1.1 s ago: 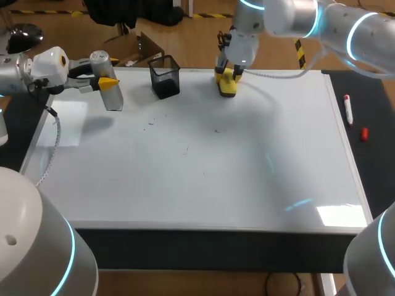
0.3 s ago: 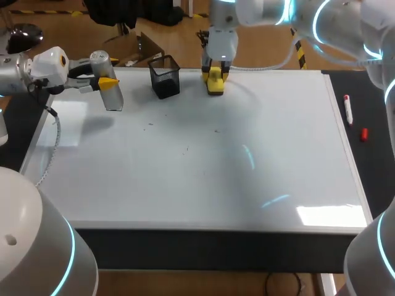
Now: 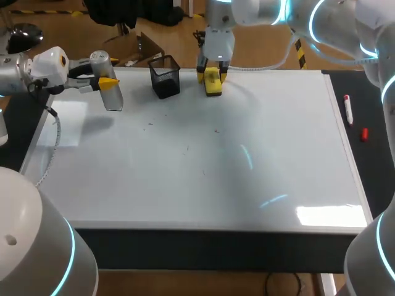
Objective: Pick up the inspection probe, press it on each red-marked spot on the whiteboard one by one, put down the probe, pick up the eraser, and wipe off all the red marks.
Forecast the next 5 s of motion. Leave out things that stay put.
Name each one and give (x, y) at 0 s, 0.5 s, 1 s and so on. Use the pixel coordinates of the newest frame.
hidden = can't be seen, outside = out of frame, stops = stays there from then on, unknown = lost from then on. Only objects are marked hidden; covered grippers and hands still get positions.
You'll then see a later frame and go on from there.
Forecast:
silver cylindrical probe: (107, 81) (107, 81) (107, 81) (107, 81) (107, 81) (107, 81) (106, 81) (113, 63) (129, 46) (148, 39) (157, 35)
robot's left gripper: (113, 70) (113, 70) (113, 70) (113, 70) (113, 70) (113, 70) (113, 70) (119, 53) (136, 35) (156, 27) (166, 23)
robot's right gripper: (212, 80) (214, 75) (231, 60) (248, 33) (267, 23) (273, 24) stops

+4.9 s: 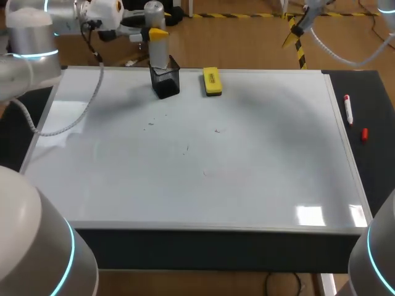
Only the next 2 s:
silver cylindrical probe: (157, 35) (158, 37) (159, 40) (159, 48) (160, 53)
robot's left gripper: (165, 23) (168, 23) (167, 28) (167, 36) (167, 44)

